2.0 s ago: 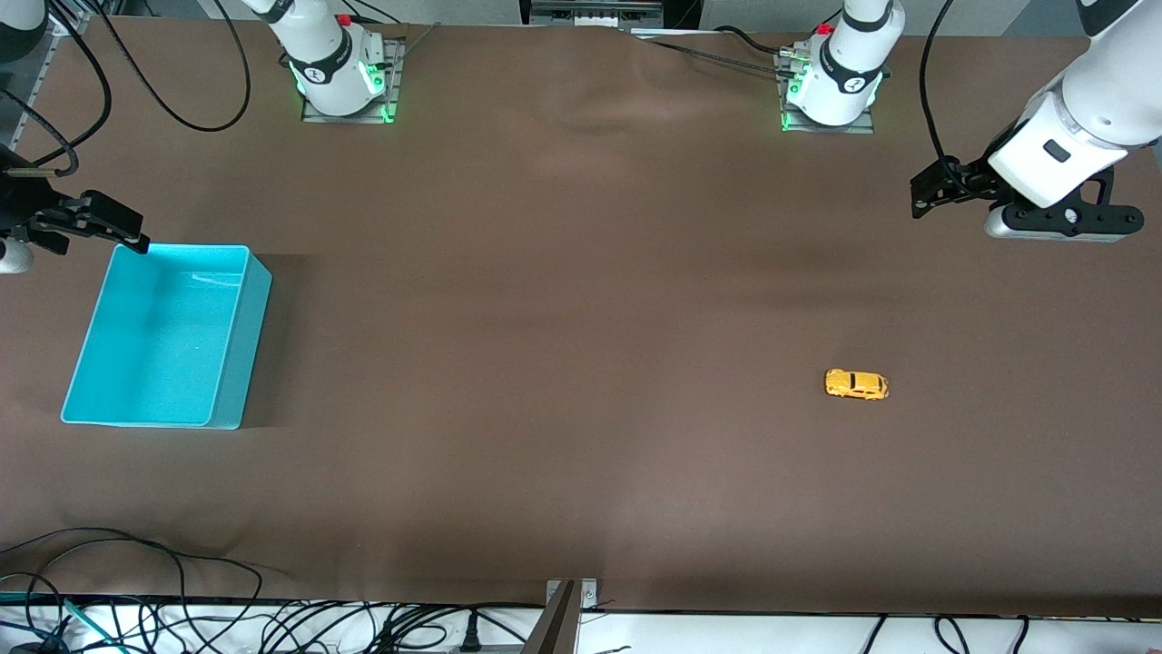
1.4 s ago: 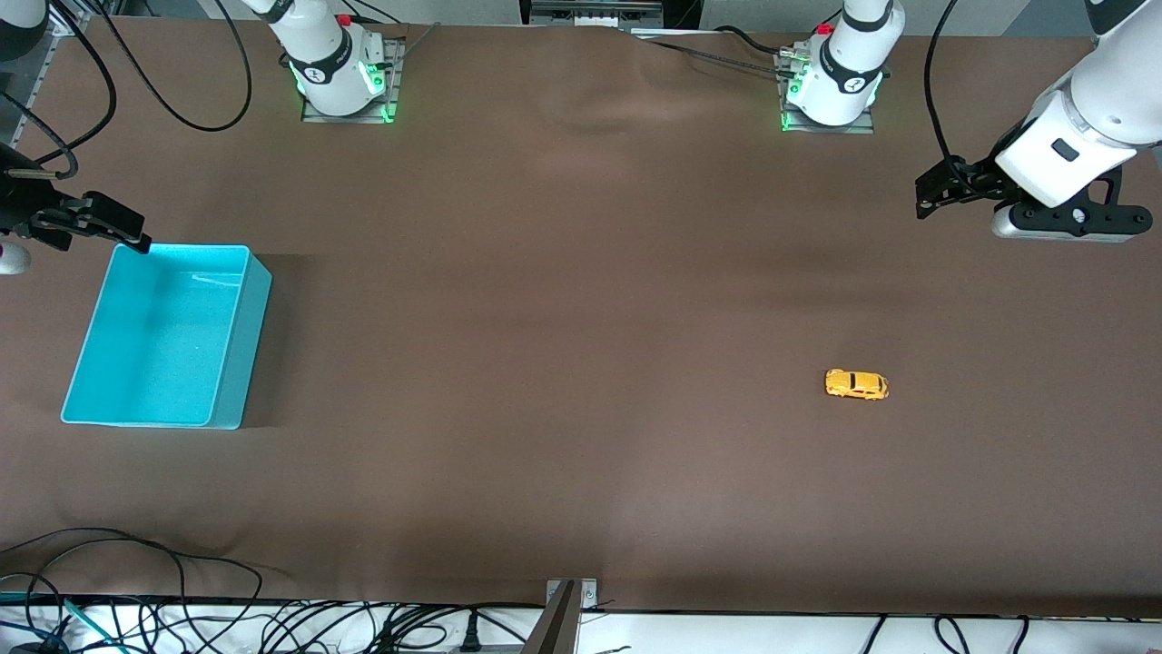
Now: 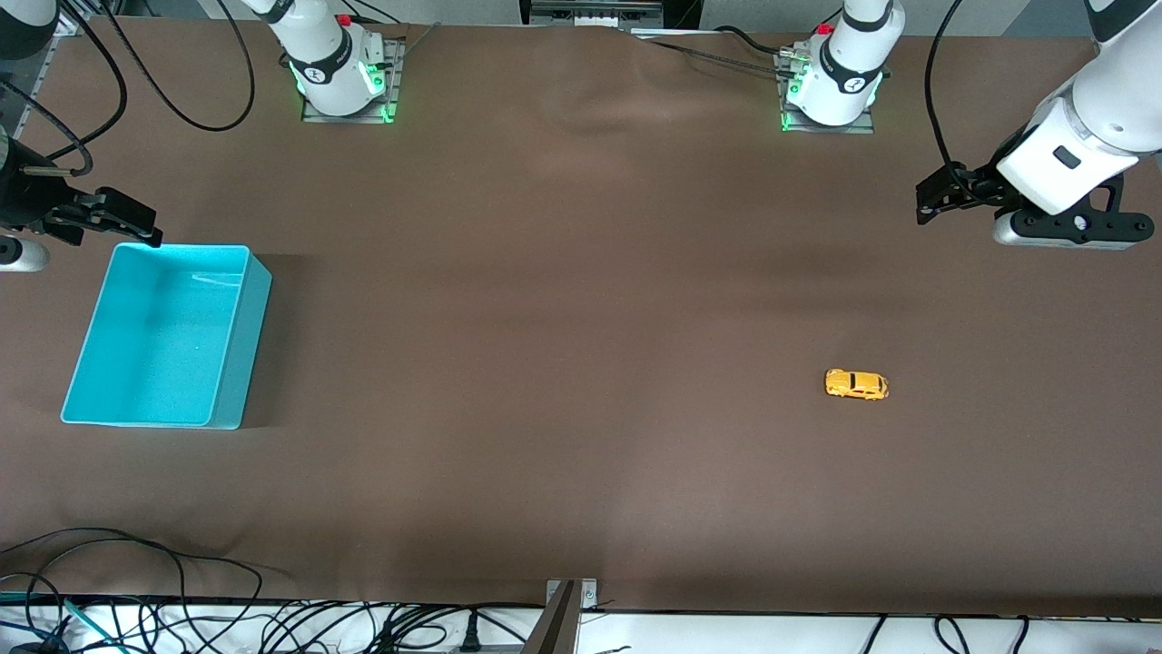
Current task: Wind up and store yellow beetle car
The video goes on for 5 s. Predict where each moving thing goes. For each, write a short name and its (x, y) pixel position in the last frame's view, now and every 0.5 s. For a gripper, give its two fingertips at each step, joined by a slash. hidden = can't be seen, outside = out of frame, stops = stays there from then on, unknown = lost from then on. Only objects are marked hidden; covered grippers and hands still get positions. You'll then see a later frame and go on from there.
robot's left gripper: (922, 216)/(994, 220) (923, 216)/(994, 220) (923, 216)/(994, 220) (922, 217)/(993, 220) (916, 227)/(986, 238) (924, 260)/(981, 294) (904, 324)/(939, 371) (883, 367)/(897, 417) (862, 358)/(870, 405) (857, 363)/(862, 395) (857, 370)/(860, 392)
robot's right gripper: (83, 239)/(155, 240) (86, 240)/(157, 241) (84, 240)/(155, 242) (82, 245)/(153, 247) (88, 249)/(158, 251) (90, 262)/(159, 264) (88, 271)/(157, 273) stops

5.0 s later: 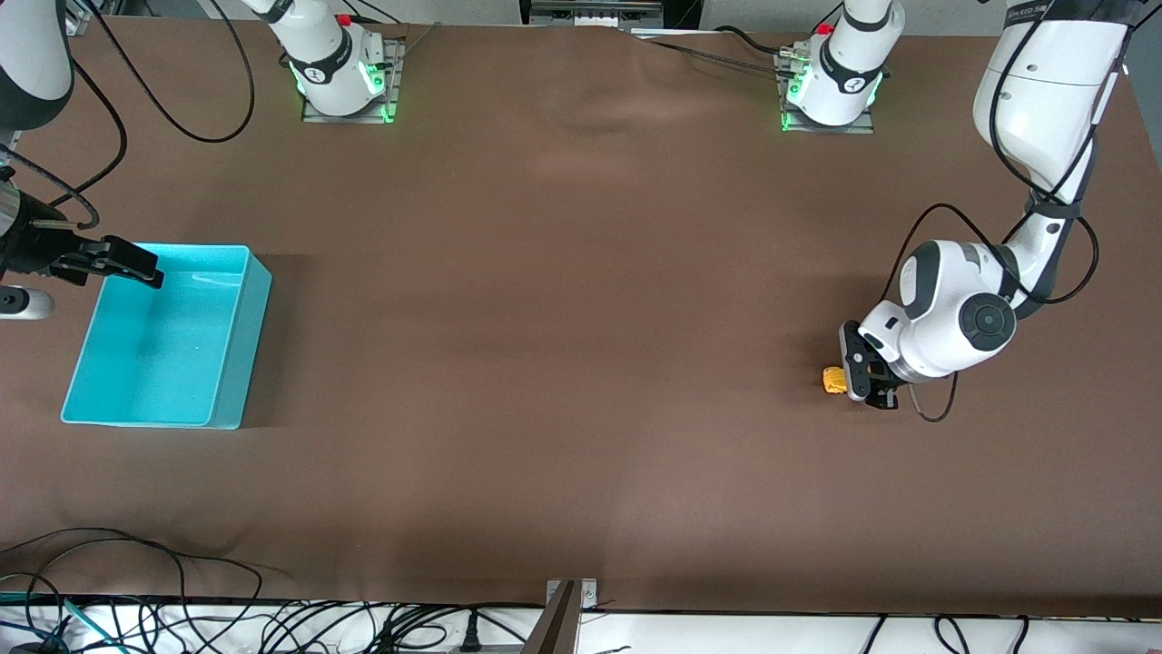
yellow toy car: (853, 381) (869, 381) (901, 379) (935, 378) (954, 377) (954, 376) (931, 374) (777, 359) (535, 336) (348, 321) (304, 318)
robot's left gripper: (857, 370)/(860, 392) (862, 370)/(866, 392) (913, 369)/(917, 391) (954, 368)/(957, 390) (959, 368)/(962, 390) (961, 368)/(963, 390) (962, 363)/(964, 397) (982, 356)/(981, 406) (1002, 329)/(1009, 385) (1015, 294)/(1043, 349) (1013, 276)/(1061, 322)
robot's right gripper: (88, 279)/(157, 281) (90, 279)/(158, 280) (95, 278)/(163, 279) (96, 274)/(165, 274) (96, 273)/(164, 270) (96, 273)/(165, 265) (99, 270)/(168, 260) (99, 270)/(167, 257) (100, 262)/(164, 235) (97, 278)/(155, 237) (128, 311)/(177, 264)

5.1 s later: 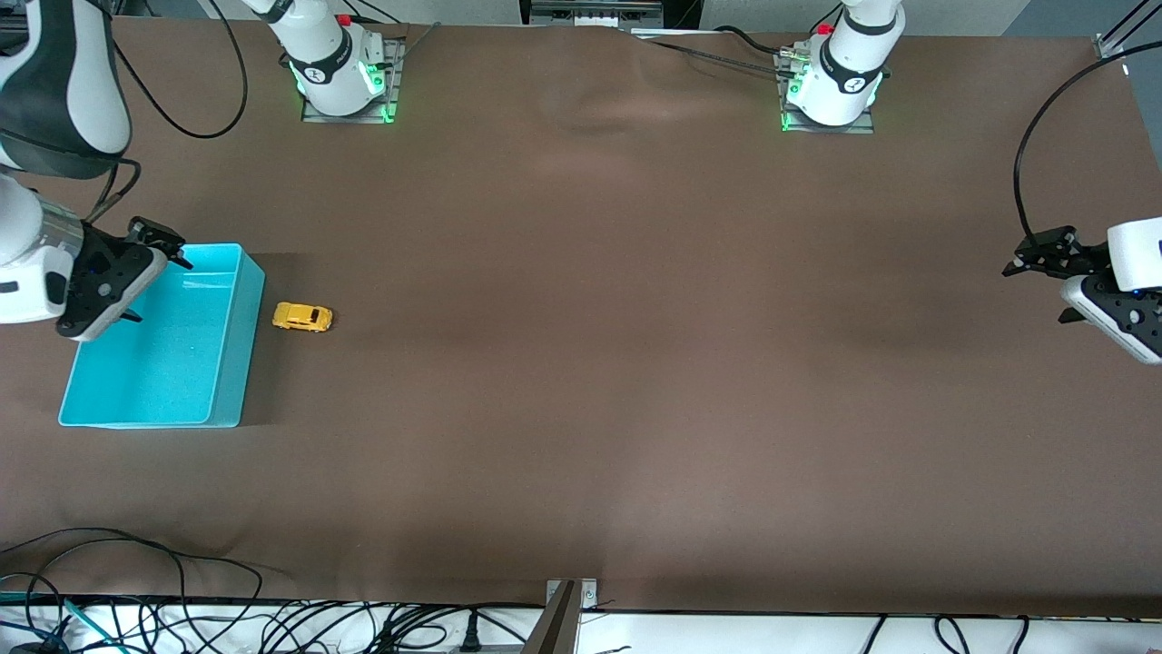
yellow toy car: (303, 318) (303, 318) (303, 318) (303, 318) (303, 318) (303, 318) (303, 318) (303, 317) (286, 317) (242, 310) (192, 302)
robot's left gripper: (1010, 270)/(1061, 313) (1011, 232)/(1082, 255) (997, 204)/(1074, 215) (979, 202)/(1054, 207) (979, 199)/(1054, 203) (986, 199)/(1061, 203) (983, 207)/(1056, 210) (979, 207)/(1053, 211) stops
robot's right gripper: (139, 314)/(185, 266) (201, 319)/(237, 272) (240, 320)/(272, 276) (264, 317)/(292, 274) (283, 322)/(305, 279) (294, 323)/(313, 281) (297, 332)/(314, 290) (303, 328)/(311, 306) (287, 331)/(295, 308) (240, 320)/(247, 293) (190, 313)/(194, 286)

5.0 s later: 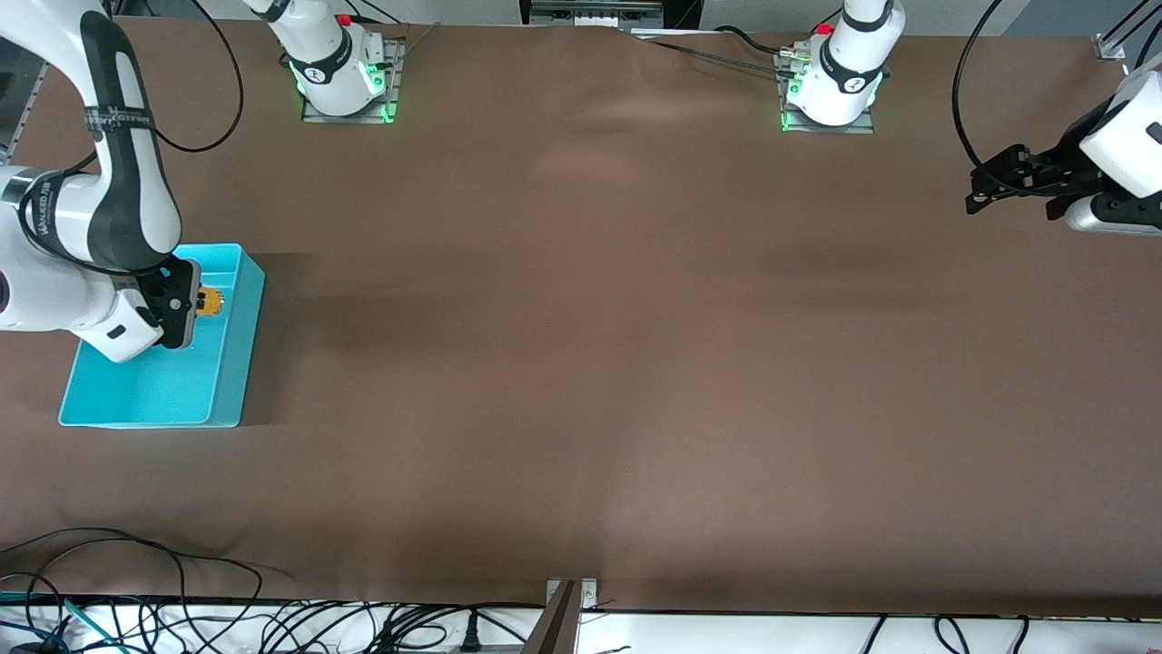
robot's right gripper: (190, 313)/(194, 286) (177, 315)/(178, 290) (183, 322)/(183, 297) (182, 329)/(182, 305) (186, 329)/(185, 305) (183, 336)/(181, 296) (152, 326)/(150, 280) (121, 305)/(138, 255) (132, 294)/(171, 252) (127, 259)/(186, 239) (110, 220)/(174, 215)

